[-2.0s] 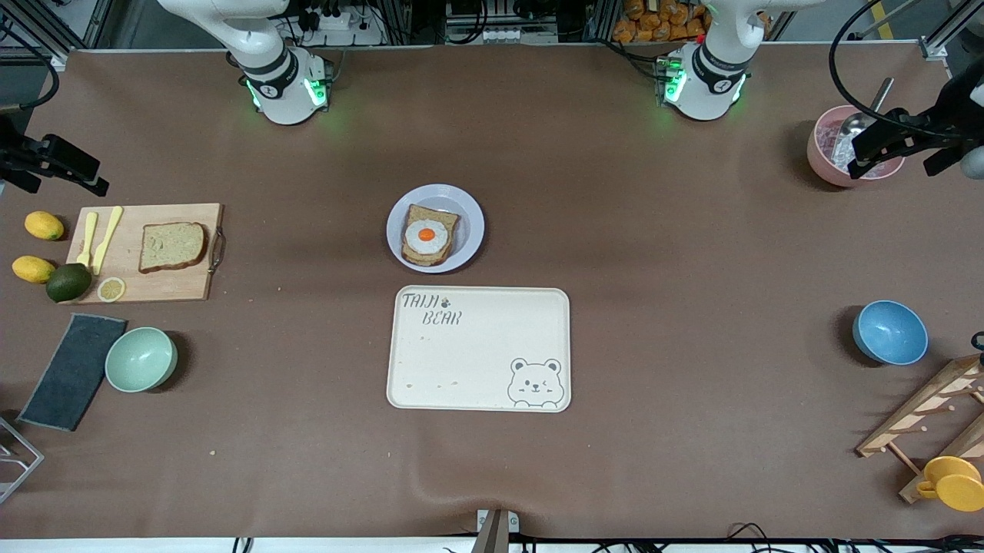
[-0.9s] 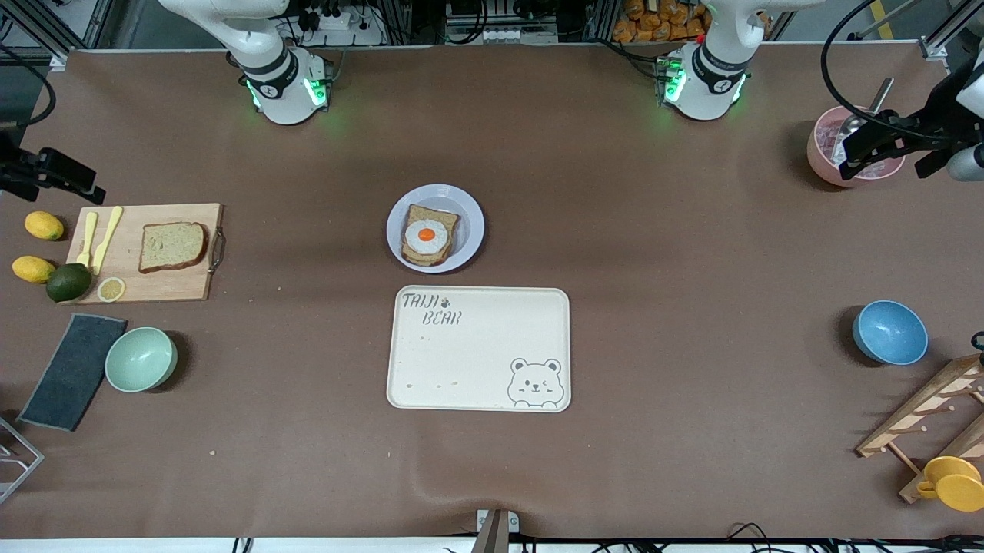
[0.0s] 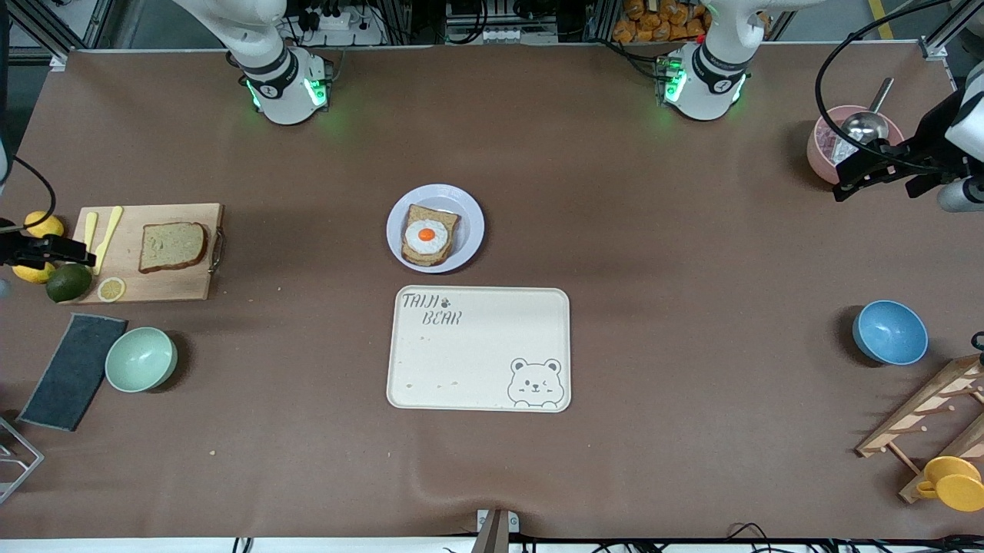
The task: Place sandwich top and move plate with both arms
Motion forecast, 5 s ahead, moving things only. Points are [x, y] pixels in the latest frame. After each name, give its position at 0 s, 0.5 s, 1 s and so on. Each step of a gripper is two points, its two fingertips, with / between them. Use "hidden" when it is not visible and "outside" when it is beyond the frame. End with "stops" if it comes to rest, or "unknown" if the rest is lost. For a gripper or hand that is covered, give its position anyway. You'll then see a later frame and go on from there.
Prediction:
plain bread slice: [172, 246] [172, 246] [172, 246] [172, 246] [172, 246] [173, 246] [177, 244] [189, 242] [236, 241] [309, 240] [372, 236]
robot's left gripper: [838, 196]/[905, 192] [846, 194]/[911, 185] [851, 194]/[916, 183] [868, 189]/[933, 176] [872, 189]/[937, 176] [857, 189]/[921, 175] [848, 189]/[911, 176] [845, 193]/[909, 179] [804, 222]/[859, 211] [706, 251]/[754, 246] [633, 242]/[676, 242]
robot's right gripper: [45, 264]/[92, 261] [76, 260]/[115, 251] [105, 250]/[126, 246] [121, 254]/[141, 249] [132, 254]/[147, 249] [144, 252]/[153, 249] [149, 247]/[151, 246] [152, 245]/[153, 244] [204, 247]/[206, 247] [283, 246]/[285, 246] [346, 242]/[348, 242]

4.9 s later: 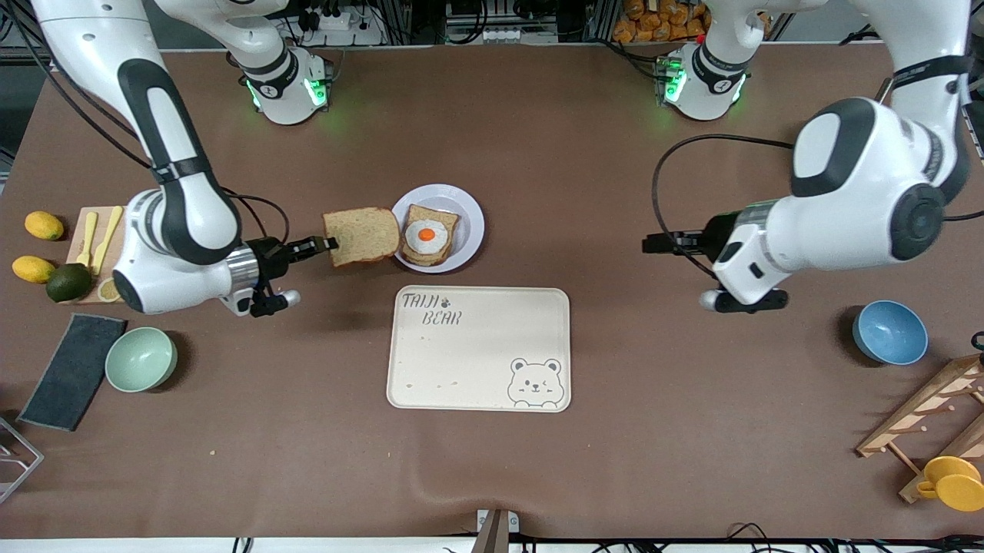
plain bread slice: [361, 235] [402, 237] [419, 228] [429, 224] stops
robot's left gripper: [646, 247]/[690, 246] [624, 234]/[663, 238] [612, 224]/[645, 234] [584, 210]/[618, 223] [575, 212]/[605, 224] [549, 193]/[573, 211] [528, 198]/[551, 215] [496, 217]/[520, 229] [472, 224]/[495, 233] [465, 229]/[486, 238] [464, 229]/[478, 235]
robot's right gripper: [334, 242]/[336, 241] [377, 242]/[379, 241] [396, 232]/[398, 231] [393, 232]/[409, 226] [321, 247]/[351, 235] [200, 264]/[238, 252] [126, 278]/[172, 259] [64, 280]/[118, 260] [36, 223]/[100, 217] outside/[60, 144] [5, 158]/[75, 153]

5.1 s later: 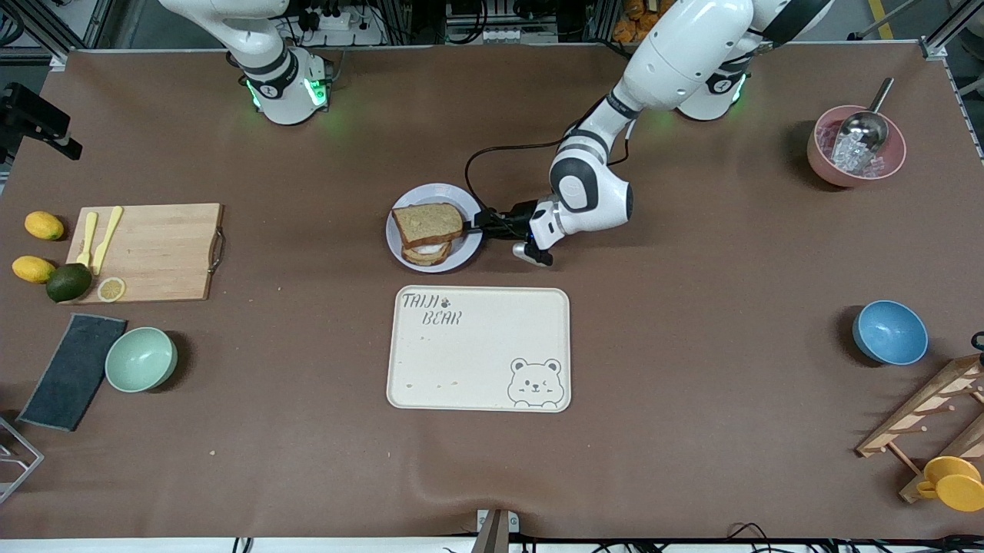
plain bread slice: [427, 224] [424, 225] [424, 232] [424, 231] [433, 250] [477, 311] [477, 326] [477, 339] [478, 344] stops
round white plate: [434, 227] [432, 228] [434, 235] [434, 234] [441, 253] [486, 311] [486, 326] [485, 339] [485, 344] stops
bread slice with fried egg: [427, 235] [426, 236] [427, 244] [428, 243] [436, 264] [486, 326] [487, 341] [486, 353] stops
robot's left gripper: [463, 228]/[473, 232] [466, 229]/[467, 230] [467, 236]/[469, 237] [469, 233]/[470, 234] [479, 248]/[480, 249] [526, 299]/[526, 299] [531, 323]/[531, 323] [523, 327]/[523, 327] [523, 331]/[524, 331] [525, 330]/[531, 335] [537, 321]/[547, 324]
robot's right gripper: [7, 158]/[77, 154] [1, 159]/[70, 156] [6, 163]/[74, 160] [10, 166]/[78, 163] [14, 167]/[81, 164] [20, 170]/[86, 167] [26, 172]/[92, 169] stops

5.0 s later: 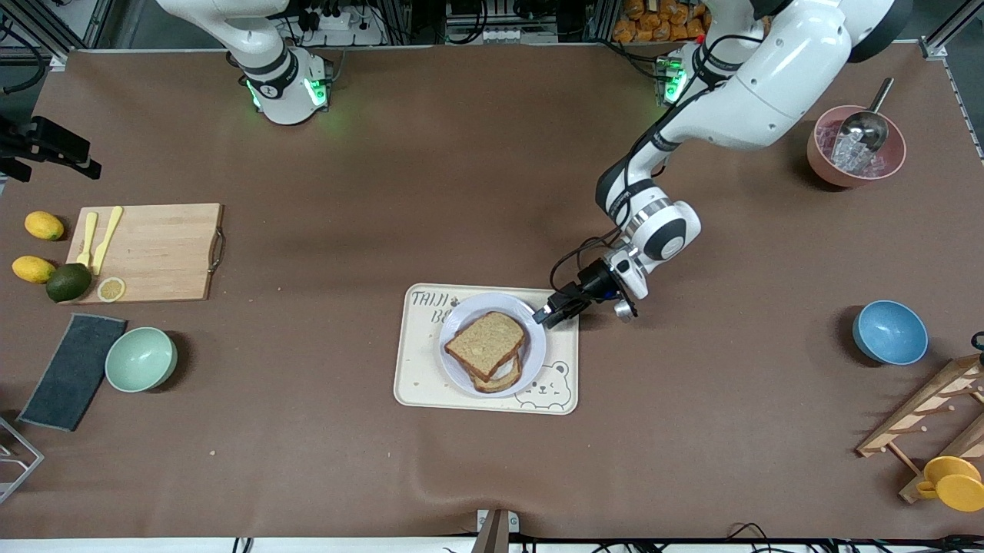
robot's left gripper: [536, 322]/[546, 326] [569, 321]/[585, 316] [635, 347]/[659, 338] [722, 372]/[751, 367] [746, 384]/[774, 383] [764, 356]/[795, 360] [811, 293]/[860, 296] [834, 221]/[900, 220] [826, 181]/[897, 182] [844, 174]/[914, 174] [837, 173]/[907, 173]

